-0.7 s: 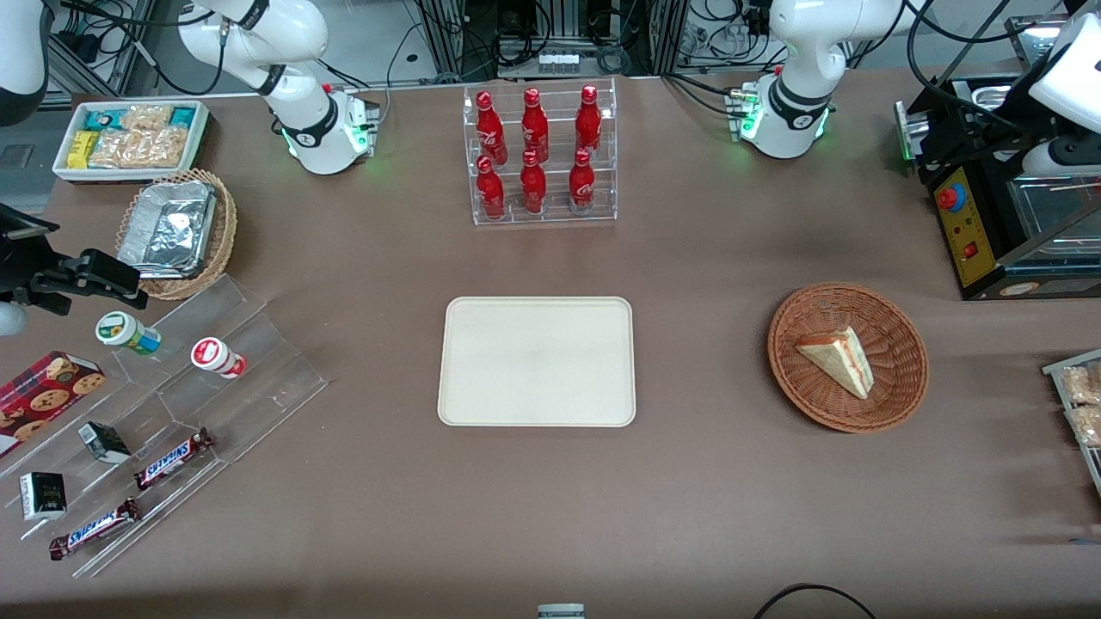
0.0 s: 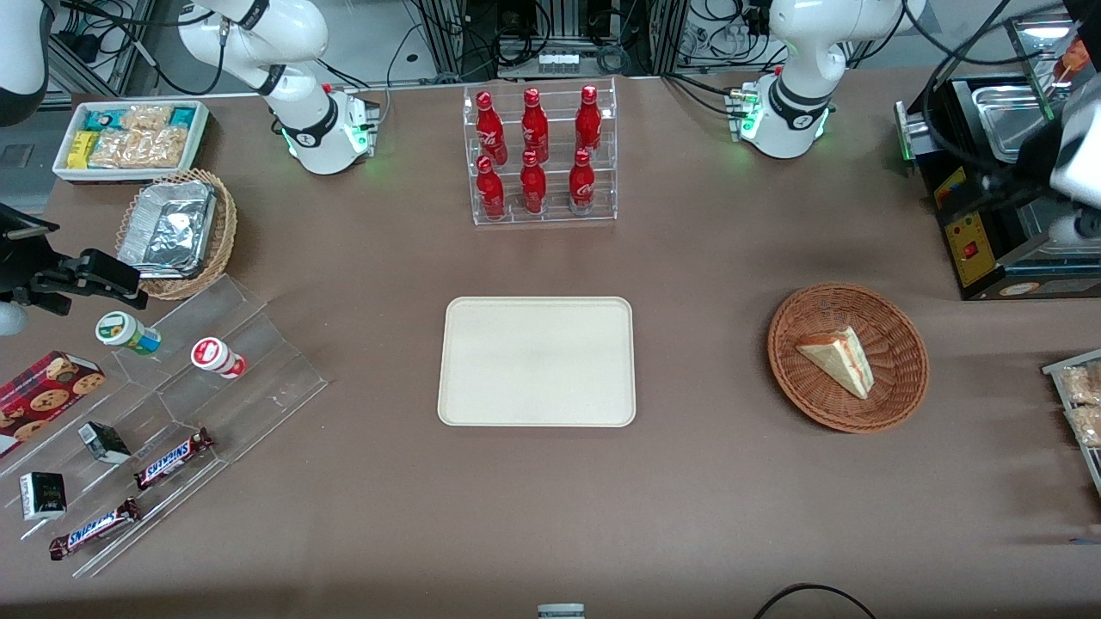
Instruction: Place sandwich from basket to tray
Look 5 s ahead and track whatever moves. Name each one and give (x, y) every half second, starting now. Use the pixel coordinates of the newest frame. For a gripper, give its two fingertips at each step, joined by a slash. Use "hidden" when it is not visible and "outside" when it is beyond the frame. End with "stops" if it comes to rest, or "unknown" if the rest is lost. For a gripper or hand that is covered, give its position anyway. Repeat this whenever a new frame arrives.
triangular sandwich: (840, 359) (840, 359) (840, 359) (840, 359) (840, 359) (807, 351) (765, 341) (722, 330) (637, 342) (592, 348) (587, 349)
gripper: (942, 219)/(1009, 201) (904, 310)/(942, 269) (857, 347)/(880, 306) (839, 355)/(860, 317) (830, 360)/(853, 323) (835, 354)/(844, 337) (831, 330)/(839, 321) (718, 299)/(726, 295) (613, 307)/(621, 306) (583, 326)/(590, 324) (588, 330)/(595, 329)

